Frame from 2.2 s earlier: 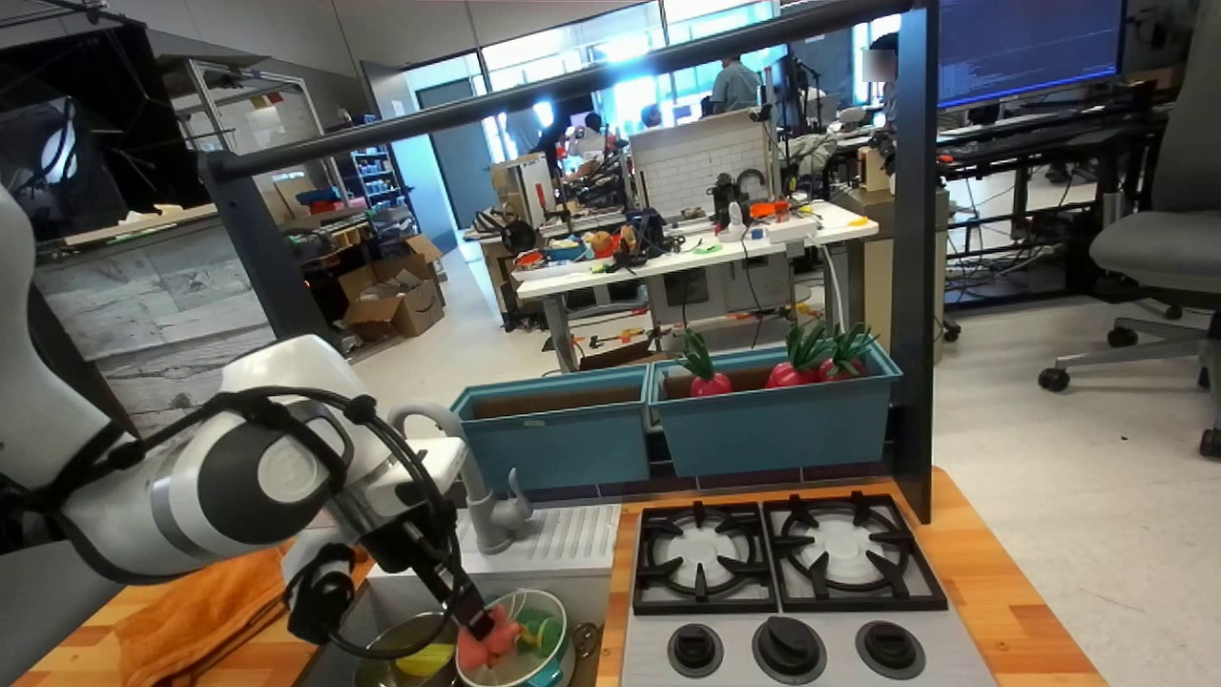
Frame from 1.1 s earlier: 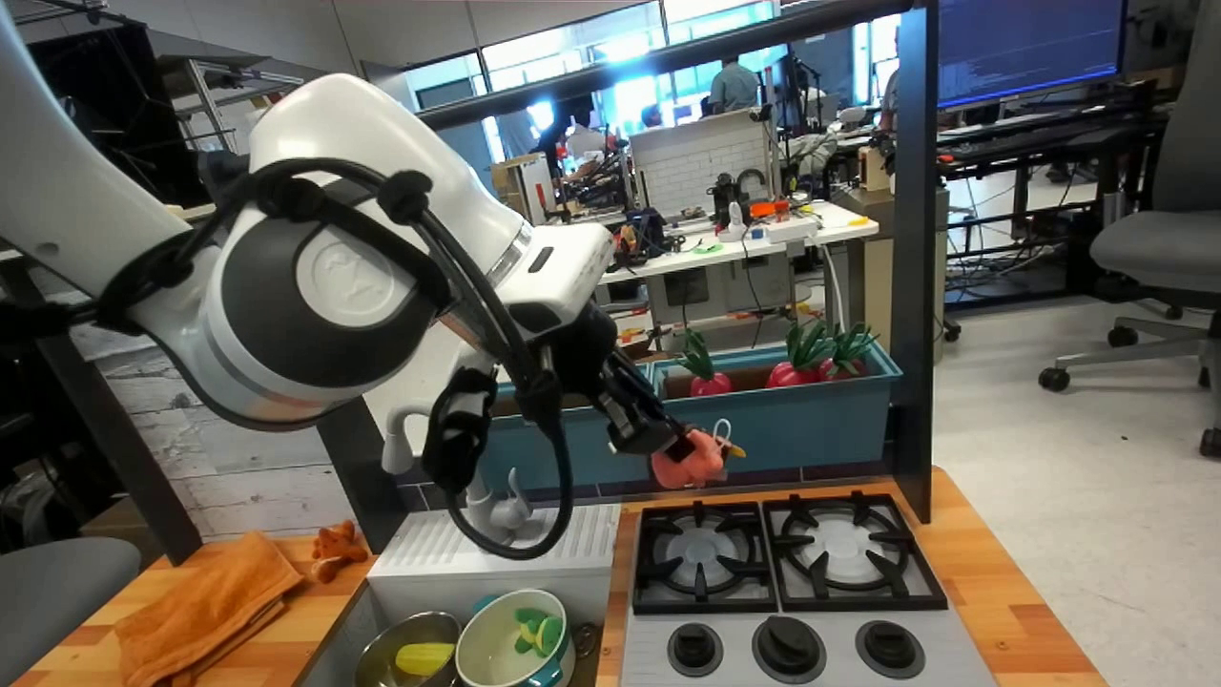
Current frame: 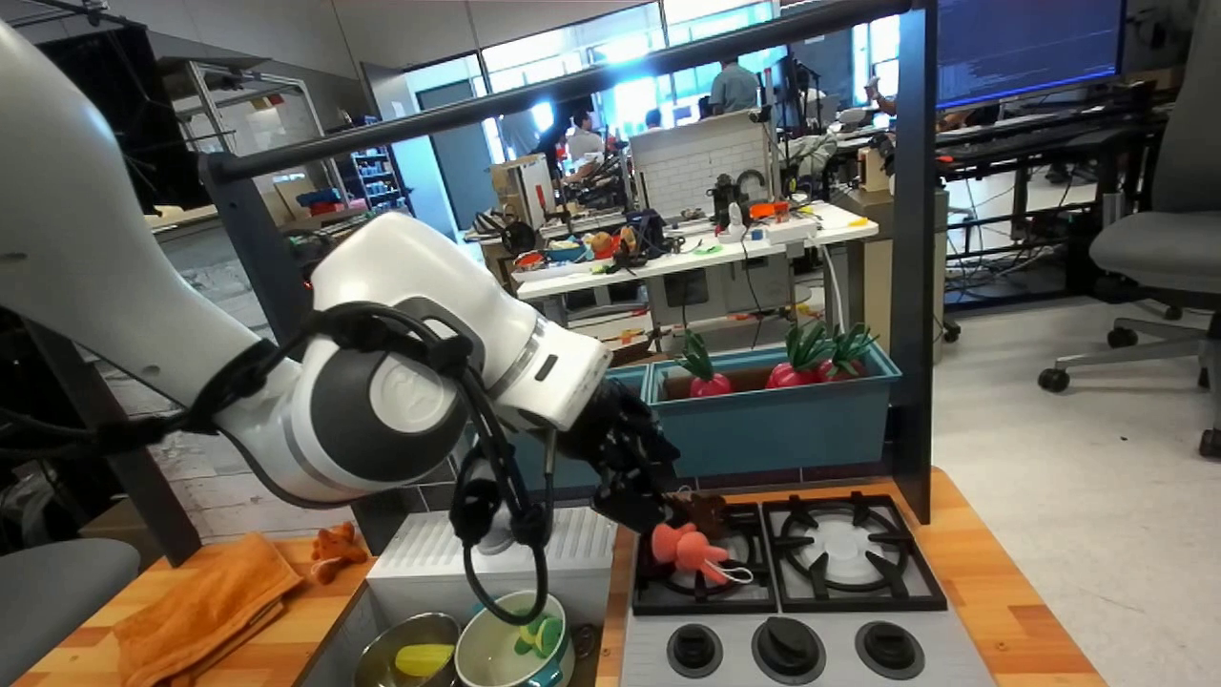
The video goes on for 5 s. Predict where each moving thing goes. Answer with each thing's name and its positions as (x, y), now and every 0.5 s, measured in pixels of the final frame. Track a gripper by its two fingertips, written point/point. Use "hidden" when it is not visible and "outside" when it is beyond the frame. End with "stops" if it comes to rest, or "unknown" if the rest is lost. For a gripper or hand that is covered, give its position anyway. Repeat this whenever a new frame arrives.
gripper: (683, 516)/(672, 460) (569, 498)/(557, 436) (542, 532)/(519, 480) (495, 526)/(467, 484) (511, 561)/(481, 526) (522, 573)/(463, 564) (530, 577)/(460, 586) (553, 578)/(488, 578) (528, 638)/(476, 633) (548, 622)/(494, 616) (553, 628)/(507, 624)

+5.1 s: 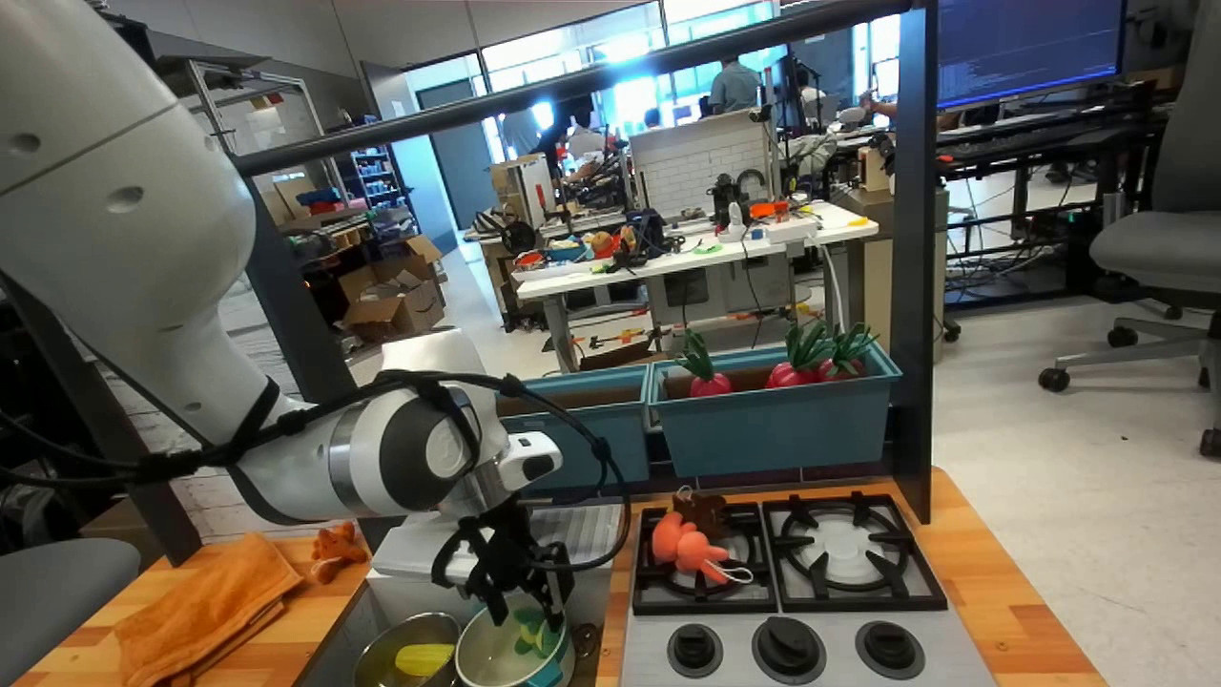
green plush toy: (538, 632) (539, 632) (529, 633) (505, 637) (492, 643) (496, 653) (505, 651) (518, 640) (524, 638) (528, 639) (538, 634)
steel bowl: (408, 658) (408, 658) (403, 659) (386, 663) (382, 663) (389, 655) stops
gripper: (557, 626)/(507, 622) (571, 623)/(507, 620) (564, 626)/(500, 623) (536, 634)/(477, 634) (526, 640)/(468, 641) (521, 677)/(481, 676) (531, 680)/(499, 678) (553, 624)/(490, 630) (554, 636)/(495, 645) (538, 648)/(515, 651) (505, 632)/(504, 632)

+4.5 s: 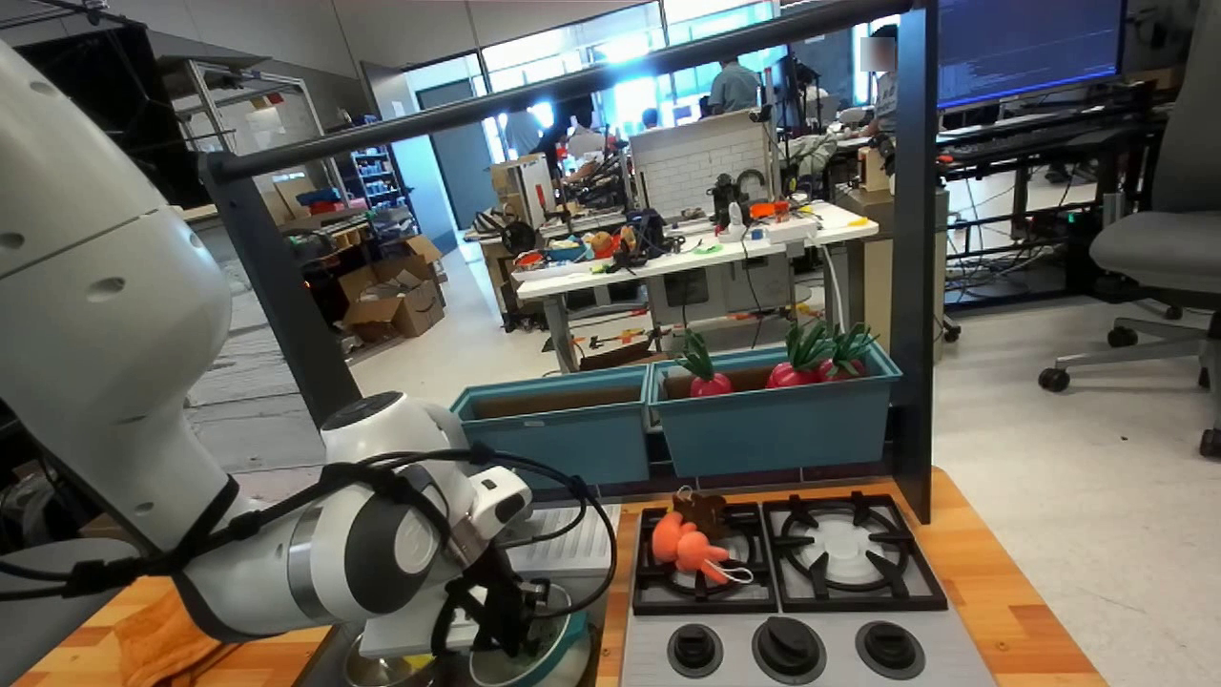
green plush toy: (528, 639) (538, 634) (540, 634) (540, 634) (540, 634) (540, 634) (541, 633) (544, 632) (544, 635) (575, 594) (618, 538)
gripper: (536, 648)/(516, 651) (502, 627)/(501, 627) (514, 585)/(486, 588) (525, 590)/(475, 596) (560, 629)/(516, 634) (568, 616)/(506, 624) (573, 622)/(507, 632) (566, 626)/(517, 634) (552, 633)/(538, 636) (532, 636)/(528, 637) (508, 549)/(505, 549)

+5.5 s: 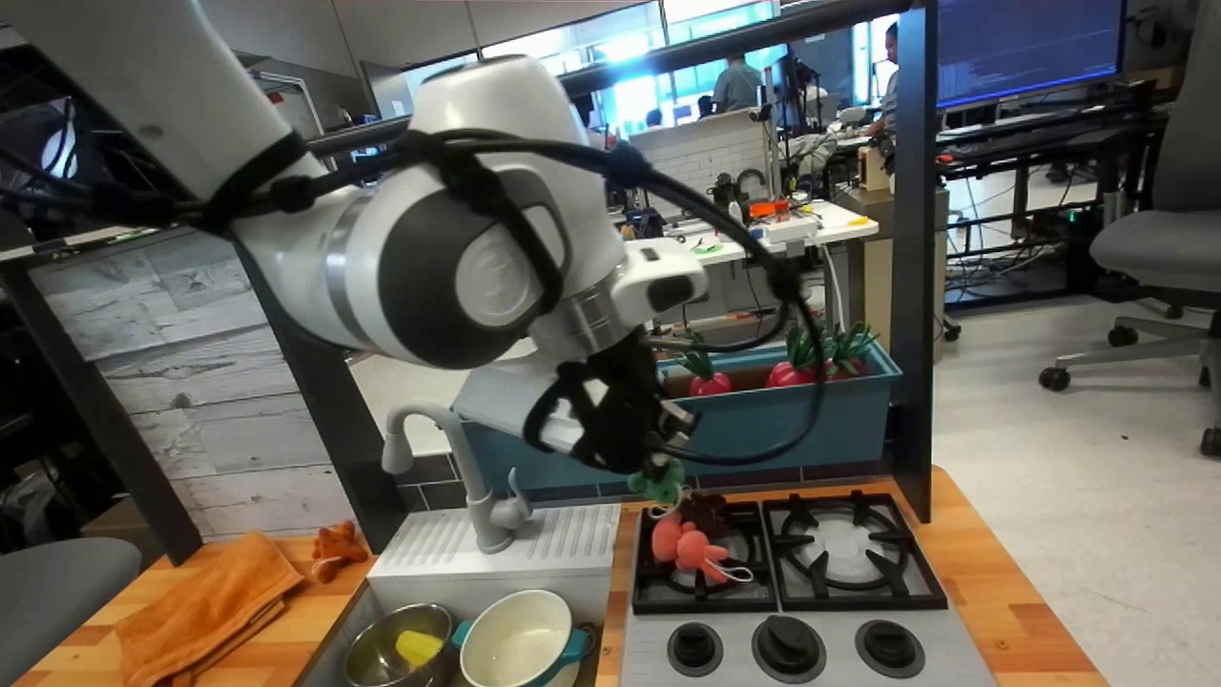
green plush toy: (658, 485) (791, 513) (776, 566) (735, 603) stops
gripper: (657, 475)/(653, 474) (790, 493)/(786, 490) (790, 487)/(768, 465) (675, 514)/(632, 457) (545, 515)/(497, 450) (562, 575)/(512, 508) (558, 592)/(516, 538) (556, 623)/(500, 570) (512, 617)/(420, 607) (301, 580)/(236, 619) (249, 599)/(199, 619)

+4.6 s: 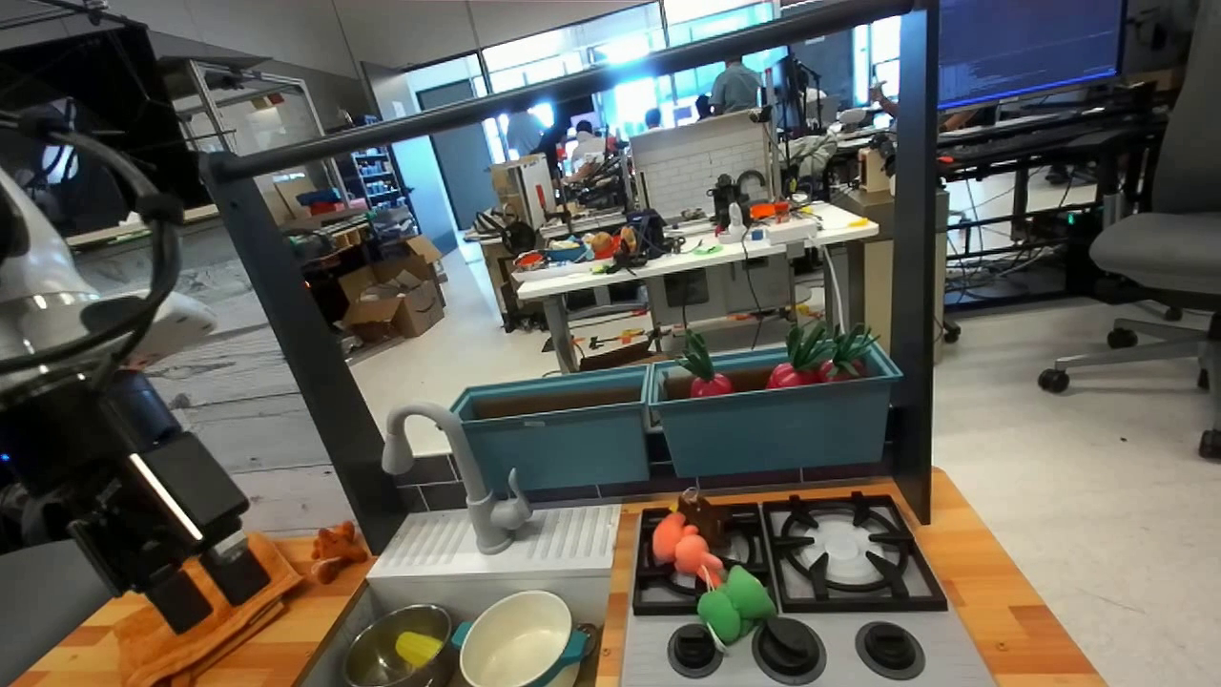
gripper: (263, 588)/(209, 619) (257, 596)/(210, 617) (291, 570)/(257, 577) (294, 571)/(257, 573) (287, 595)/(263, 566) (332, 564)/(314, 520) (346, 520)/(334, 490) (355, 527)/(340, 486) (355, 555)/(342, 505) (340, 532)/(325, 489) (336, 540)/(321, 498)

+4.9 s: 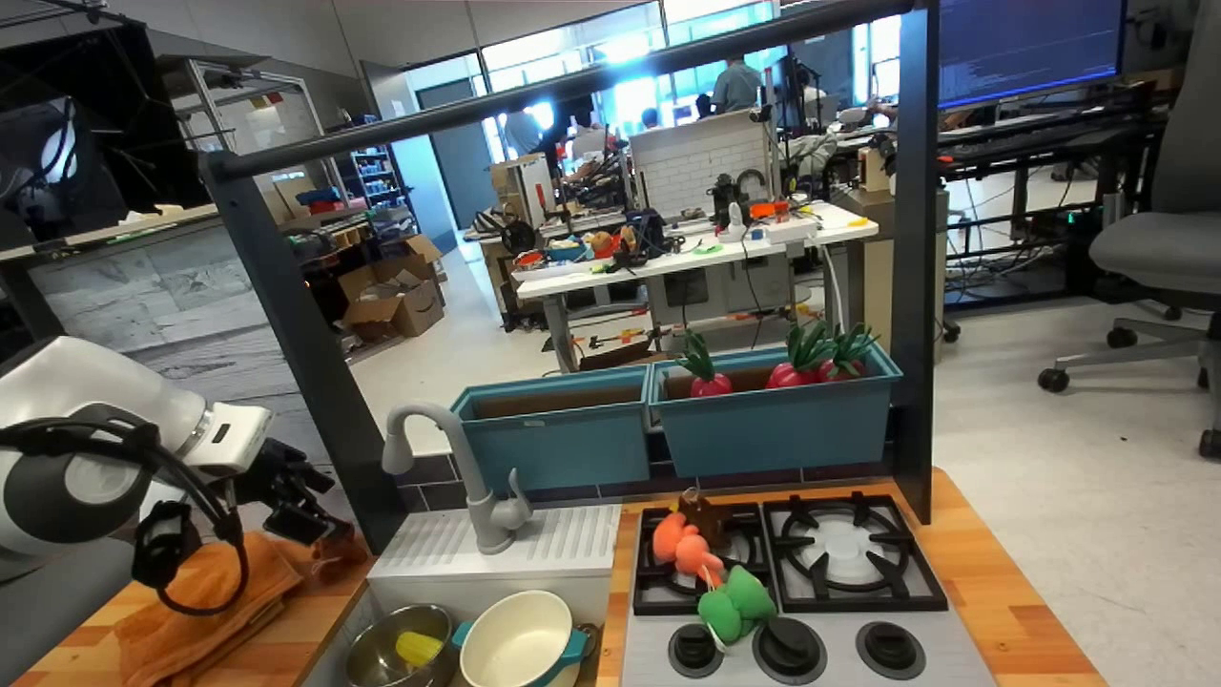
orange-brown plush toy: (338, 550) (337, 550) (336, 550) (326, 543) (309, 532) (293, 522) (275, 503) (327, 519) (433, 519) (579, 473) (626, 469)
gripper: (344, 530)/(329, 489) (312, 567)/(304, 521) (316, 566)/(311, 520) (326, 574)/(310, 528) (338, 566)/(329, 542) (302, 540)/(300, 537) (262, 525)/(261, 521) (315, 537)/(317, 531) (412, 532)/(414, 526) (568, 484)/(567, 479) (612, 478)/(612, 473)

